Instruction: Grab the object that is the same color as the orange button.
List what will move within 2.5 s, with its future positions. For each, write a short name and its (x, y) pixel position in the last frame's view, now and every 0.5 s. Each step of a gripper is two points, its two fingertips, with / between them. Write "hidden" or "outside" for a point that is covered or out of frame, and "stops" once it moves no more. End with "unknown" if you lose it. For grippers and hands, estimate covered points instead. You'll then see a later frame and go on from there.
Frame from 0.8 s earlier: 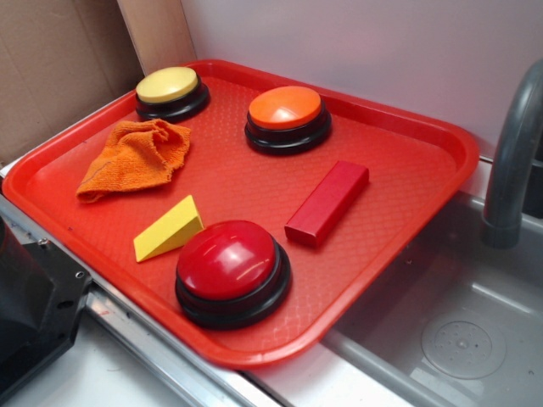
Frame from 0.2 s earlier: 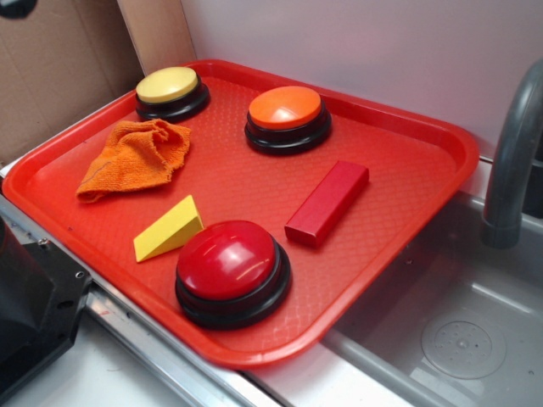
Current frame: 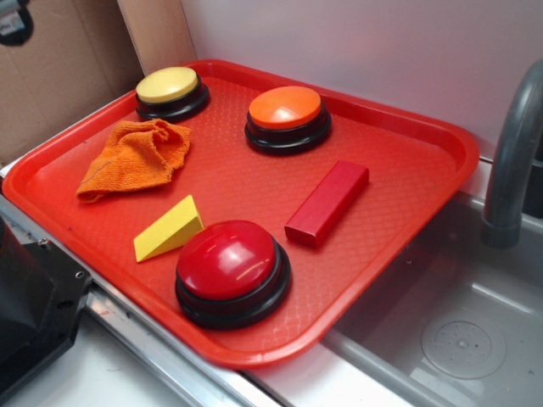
orange cloth: (137, 159) (137, 159) (137, 160) (136, 162) (137, 150) (142, 120)
robot's right gripper: outside/(32, 29) (88, 65)/(82, 107) (133, 109)/(126, 151) (150, 138)/(144, 169) (140, 135)/(139, 151) (133, 105)/(139, 115)

